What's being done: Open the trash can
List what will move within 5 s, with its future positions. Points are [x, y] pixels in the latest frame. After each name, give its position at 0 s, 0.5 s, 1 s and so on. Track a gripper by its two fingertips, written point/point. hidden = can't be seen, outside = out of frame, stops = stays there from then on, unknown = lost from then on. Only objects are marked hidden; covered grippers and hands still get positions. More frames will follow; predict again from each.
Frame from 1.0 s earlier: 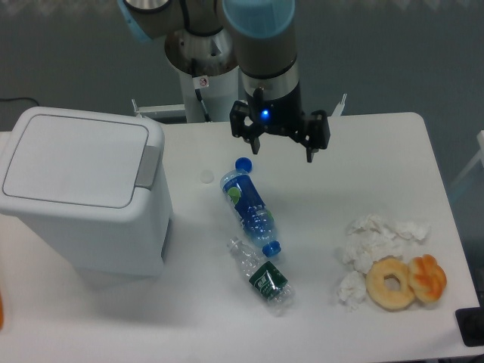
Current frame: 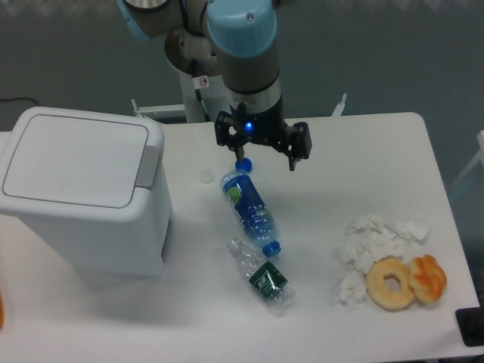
white trash can lid: [76, 161] [76, 161] [76, 161] [76, 161] [76, 161] [76, 161] [76, 161] [76, 161] [73, 160] [53, 146] [33, 132]
gripper: [295, 165]/[248, 157] [278, 180]/[227, 179] [264, 175]/[211, 173] [235, 166]/[181, 162] [217, 169]/[162, 162] [214, 171]/[161, 164] [215, 173]/[162, 166] [214, 174]/[161, 167] stops

